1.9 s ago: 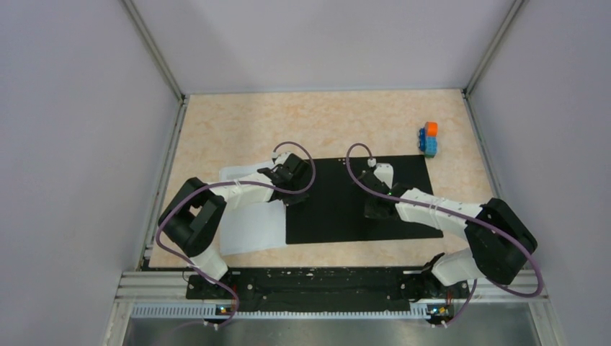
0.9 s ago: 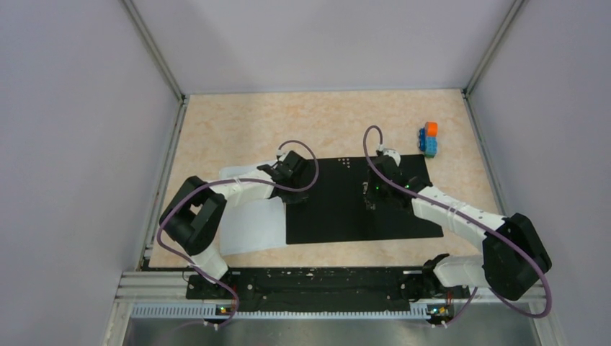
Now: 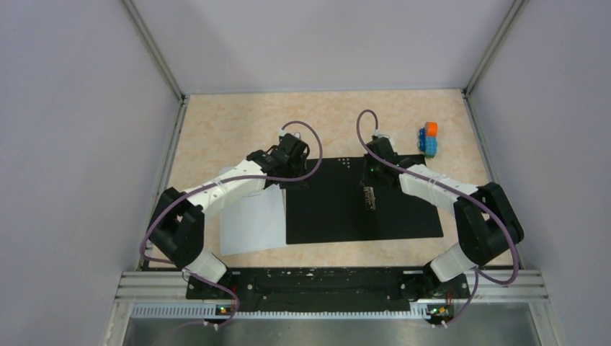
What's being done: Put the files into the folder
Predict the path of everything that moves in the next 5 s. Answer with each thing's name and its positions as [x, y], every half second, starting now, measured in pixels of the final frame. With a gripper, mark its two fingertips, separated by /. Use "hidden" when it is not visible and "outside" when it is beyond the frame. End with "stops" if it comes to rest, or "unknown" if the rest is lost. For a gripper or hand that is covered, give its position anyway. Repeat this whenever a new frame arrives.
robot's left gripper: [295, 185]/[306, 185] [273, 174]/[291, 171] [219, 183]/[238, 170] [214, 206]/[226, 193] stops
robot's right gripper: [363, 181]/[364, 181] [359, 174]/[366, 175] [313, 160]/[330, 159] [267, 164]/[284, 160] [264, 169]/[282, 165] [261, 177]/[281, 175] [261, 182]/[282, 180] [253, 189]/[272, 188] [245, 190]/[261, 191] [261, 192]/[280, 191] [267, 193]/[288, 192]

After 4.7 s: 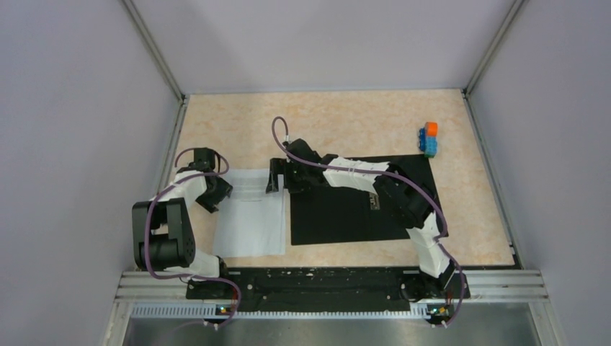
stack of white printed papers: [251, 212] [249, 210] [247, 208] [248, 204] [255, 183] [269, 162] [288, 155] [307, 158] [319, 161] [321, 153] [320, 150]
robot's left gripper: [217, 209]/[228, 197] [218, 209]/[228, 197] [220, 206]/[230, 194] [226, 202]/[236, 190] [227, 185]/[241, 171] [233, 150]/[250, 142] [250, 130]/[261, 135] [271, 136]/[275, 153] [283, 145]/[284, 167] [291, 154]/[291, 162] [295, 152]/[295, 155]
robot's right gripper: [267, 192]/[287, 192] [264, 196]/[285, 196] [249, 195]/[268, 197] [251, 193]/[262, 195] [260, 179]/[261, 179] [271, 144]/[271, 144] [292, 146]/[292, 146] [315, 154]/[315, 154] [324, 160]/[324, 159] [327, 148]/[327, 148] [326, 146]/[326, 146]

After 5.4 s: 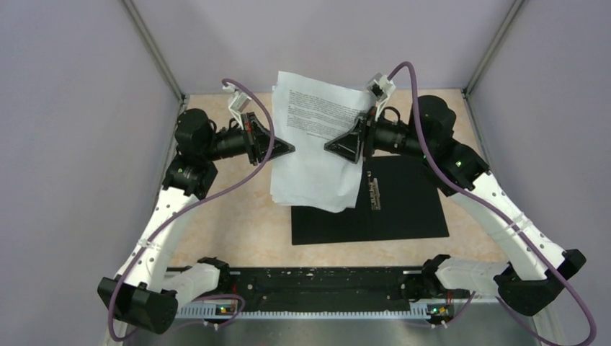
stack of white printed papers: [319, 142] [285, 127] [307, 120] [317, 128] [322, 115] [325, 109] [325, 131] [326, 144] [326, 129] [326, 111] [322, 114]
robot's left gripper: [294, 146]/[294, 146] [282, 137]/[282, 137] [288, 139]/[288, 139] [287, 151]/[287, 151] [288, 131]/[288, 131] [289, 118]/[289, 118] [296, 132]/[296, 132] [306, 146]/[306, 146] [306, 136]/[306, 136] [307, 111]/[307, 111] [301, 112]/[308, 115]
robot's right gripper: [325, 144]/[332, 136] [339, 130]/[353, 117] [341, 135]/[344, 110] [351, 144]/[345, 112] [358, 151]/[344, 121] [350, 116]/[349, 115] [346, 120]/[346, 120] [342, 142]/[342, 142] [339, 134]/[339, 134] [341, 107]/[341, 107] [335, 115]/[339, 113]

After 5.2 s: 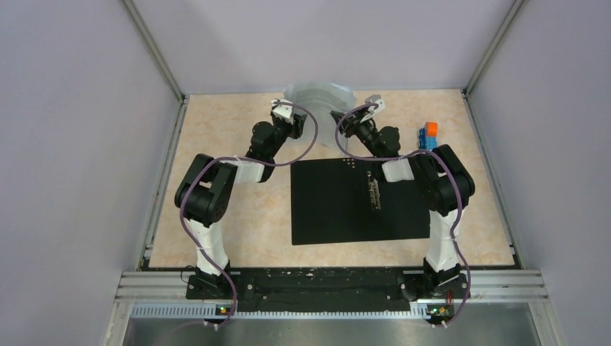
stack of white printed papers: [320, 115] [321, 109] [321, 107] [321, 101] [326, 104] [334, 107] [336, 102] [342, 101] [369, 107] [414, 117] [430, 119]
robot's left gripper: [295, 109]/[306, 114] [293, 106]/[305, 113] [288, 103]/[300, 109] [278, 87]/[292, 102] [294, 103]/[304, 126] [305, 118]/[305, 118] [306, 117]/[306, 117] [308, 117]/[308, 117] [330, 126]/[341, 128] [357, 175]/[368, 176] [372, 182]/[383, 183]
robot's right gripper: [332, 111]/[337, 109] [324, 111]/[329, 108] [326, 110]/[326, 110] [329, 91]/[329, 91] [342, 99]/[342, 99] [348, 105]/[348, 105] [347, 116]/[350, 109] [351, 109]/[351, 109] [380, 106]/[380, 106] [411, 118]/[411, 118] [433, 114]/[433, 114]

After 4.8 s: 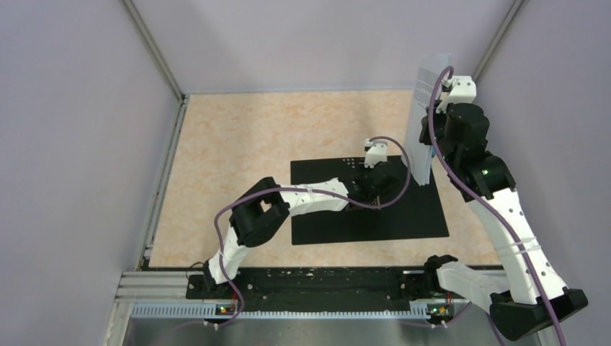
stack of white printed papers: [426, 120] [436, 118] [433, 118] [396, 125] [375, 130] [368, 138] [337, 168] [345, 203] [351, 200] [350, 196] [350, 187]
black folder with metal clip: [365, 199] [364, 199] [361, 197] [318, 202] [308, 204] stops
robot's left gripper: [372, 178]/[383, 179] [372, 187]/[380, 188] [367, 185]/[371, 186] [322, 189]/[325, 189] [314, 190]/[317, 190] [311, 180]/[322, 180] [273, 196]/[281, 193] stops
robot's right gripper: [425, 118]/[425, 118] [436, 115]/[436, 115] [432, 116]/[432, 116] [393, 127]/[393, 127] [375, 132]/[375, 132] [375, 134]/[375, 134] [327, 158]/[327, 158] [362, 203]/[362, 203] [366, 198]/[366, 198] [363, 193]/[363, 193] [363, 183]/[363, 183]

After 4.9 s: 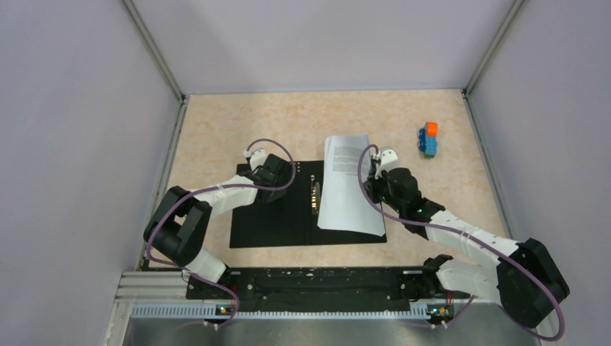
stack of white printed papers: [350, 185] [349, 195] [349, 199] stops
robot's left gripper: [271, 195]/[278, 192] [271, 195]/[277, 192] [271, 194]/[277, 191] [272, 193]/[278, 190] [272, 192]/[278, 189] [272, 192]/[278, 189] [272, 192]/[278, 189] [272, 192]/[278, 189] [270, 191]/[281, 187] [255, 177]/[279, 168] [251, 183]/[275, 173]
robot's right gripper: [363, 183]/[363, 183] [362, 193]/[362, 193] [362, 196]/[362, 196] [355, 197]/[355, 197] [353, 196]/[353, 196] [350, 195]/[357, 192] [359, 193]/[373, 190] [366, 192]/[380, 191] [368, 178]/[380, 178] [317, 187]/[325, 186] [316, 191]/[320, 191]

